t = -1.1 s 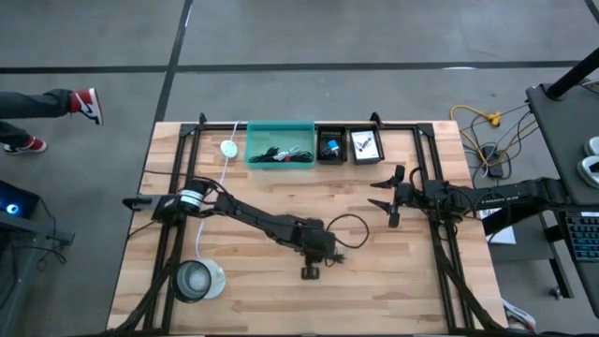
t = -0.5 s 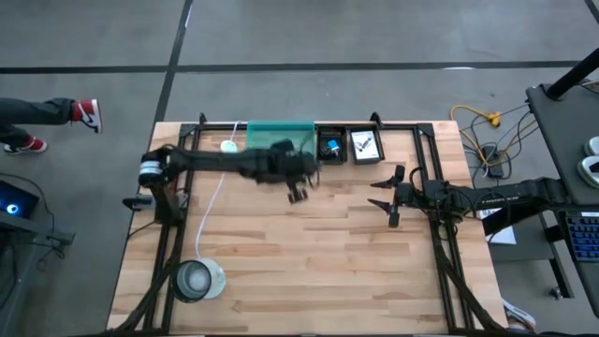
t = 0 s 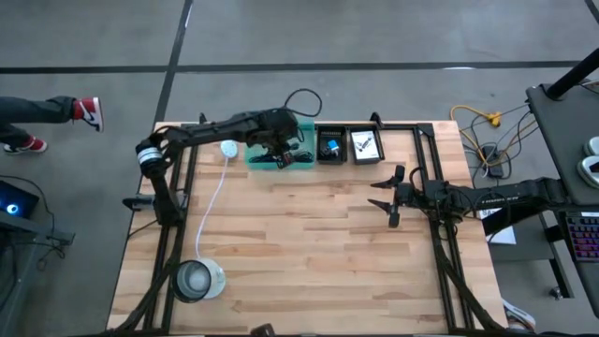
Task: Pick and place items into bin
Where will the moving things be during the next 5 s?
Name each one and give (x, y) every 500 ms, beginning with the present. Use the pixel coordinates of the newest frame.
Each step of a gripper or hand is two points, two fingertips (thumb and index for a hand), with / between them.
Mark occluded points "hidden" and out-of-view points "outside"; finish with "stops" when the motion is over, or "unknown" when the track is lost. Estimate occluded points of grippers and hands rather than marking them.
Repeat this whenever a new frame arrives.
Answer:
bundled black cable: (292, 141) (288, 144) (285, 146) stops
human hand: outside outside outside outside outside (85, 139)/(81, 151) (63, 209)/(56, 221) outside outside outside outside
robot's left gripper: (284, 141)/(286, 146) (308, 159)/(309, 166) (271, 198)/(271, 198) (246, 204)/(246, 204) (236, 202)/(236, 202) stops
robot's right gripper: (367, 199)/(369, 186) (367, 200)/(368, 187) (367, 200)/(369, 188) (367, 200)/(369, 188) (367, 200)/(369, 187) (367, 208)/(367, 195) (369, 211)/(369, 210) (375, 206)/(375, 206) stops

